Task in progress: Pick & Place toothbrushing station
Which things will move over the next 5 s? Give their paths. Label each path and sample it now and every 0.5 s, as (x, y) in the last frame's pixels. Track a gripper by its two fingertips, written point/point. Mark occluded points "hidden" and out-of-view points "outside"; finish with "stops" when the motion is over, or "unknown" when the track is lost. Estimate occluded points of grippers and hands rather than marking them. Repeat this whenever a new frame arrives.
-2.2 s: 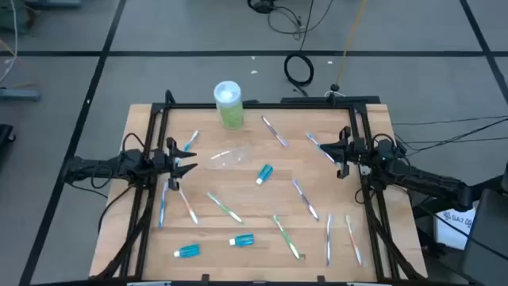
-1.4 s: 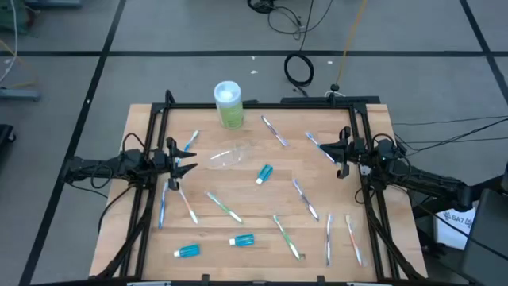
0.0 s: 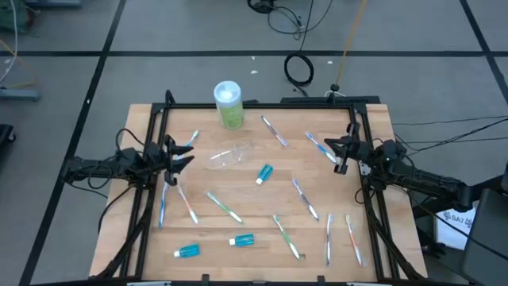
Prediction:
robot's left gripper: (194, 148)/(195, 157) (182, 132)/(186, 139) (189, 128)/(195, 134) (194, 132)/(200, 138) (187, 130)/(194, 134) (186, 135)/(193, 138) (183, 137)/(190, 140) (188, 139)/(195, 142) stops
robot's right gripper: (321, 144)/(322, 143) (327, 141)/(327, 140) (312, 137)/(312, 137) (292, 138)/(292, 138) (290, 138)/(290, 137) stops

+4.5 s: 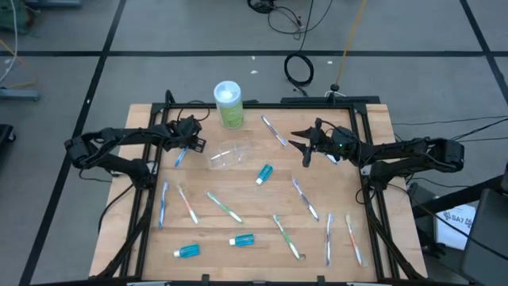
blue and white toothbrush: (187, 149) (186, 148) (186, 147) (187, 141) (193, 133) (199, 132) (204, 134) (209, 135) (213, 138) (215, 141) (214, 144)
robot's left gripper: (186, 138)/(193, 141) (188, 139)/(192, 141) (189, 139)/(189, 139) (191, 131)/(191, 132) (197, 124)/(197, 124) (201, 121)/(202, 122) (210, 126)/(211, 126) (215, 127)/(216, 127) (222, 130)/(222, 130) (220, 136)/(221, 137) (216, 139)/(218, 139)

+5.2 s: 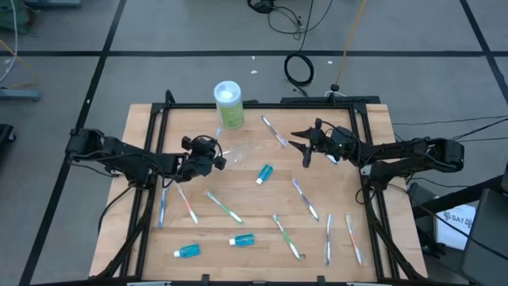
robot's left gripper: (216, 140)/(217, 141) (213, 137)/(219, 140) (212, 137)/(218, 141) (213, 136)/(219, 139) (227, 148)/(231, 153) (243, 159)/(246, 166) (258, 173)/(260, 180) stops

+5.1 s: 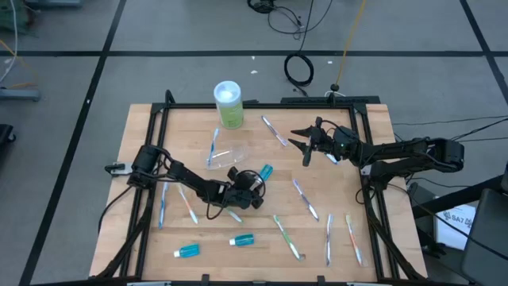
small teal bottle with white cap: (264, 174) (264, 174) (265, 174) (265, 173) (265, 173) (252, 169) (239, 163) (224, 158) (217, 154) (217, 151) (221, 149)
robot's left gripper: (256, 176)/(263, 184) (254, 175)/(261, 182) (256, 174)/(262, 182) (257, 176)/(260, 180) (257, 175)/(260, 179) (243, 168)/(246, 173) (229, 162)/(231, 168) (210, 155)/(213, 160) (206, 151)/(208, 156) (205, 145)/(205, 151) (209, 148)/(209, 153)

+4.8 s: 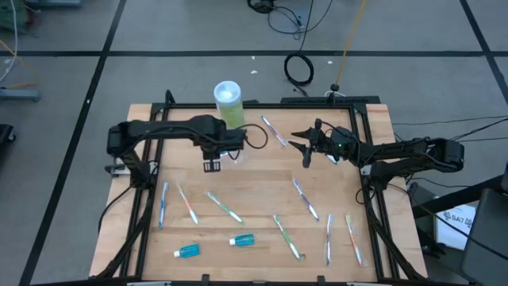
robot's left gripper: (209, 146)/(209, 152) (210, 148)/(210, 154) (209, 148)/(208, 154) (213, 142)/(210, 147) (216, 143)/(212, 147) (218, 143)/(214, 147) (217, 145)/(213, 148) (215, 145)/(211, 148) (217, 144)/(211, 148) (218, 138)/(209, 145) (211, 142)/(204, 151)

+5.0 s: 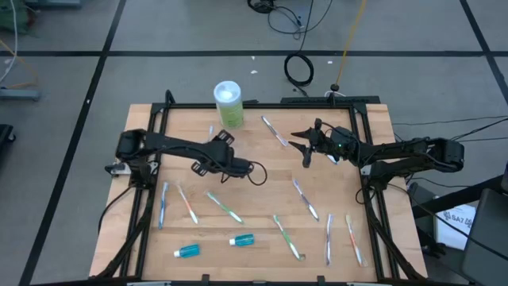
blue and white toothbrush: (321, 149) (321, 149) (321, 149) (321, 149) (321, 149) (321, 149) (321, 149) (317, 150) (310, 151) (302, 154) (291, 162)
robot's left gripper: (211, 142)/(204, 151) (198, 142)/(201, 154) (209, 145)/(214, 157) (211, 144)/(216, 155) (214, 142)/(217, 154) (214, 142)/(217, 154) (214, 142)/(217, 154) (214, 142)/(217, 154) (214, 142)/(217, 154) (216, 142)/(219, 153) (233, 142)/(237, 153)
robot's right gripper: (288, 141)/(291, 134) (288, 142)/(290, 135) (295, 137)/(301, 129) (309, 140)/(316, 134) (310, 143)/(317, 138) (312, 144)/(316, 141) (313, 144)/(313, 144) (307, 145)/(307, 144) (298, 140)/(298, 140) (291, 146)/(291, 145) (277, 156)/(277, 155)

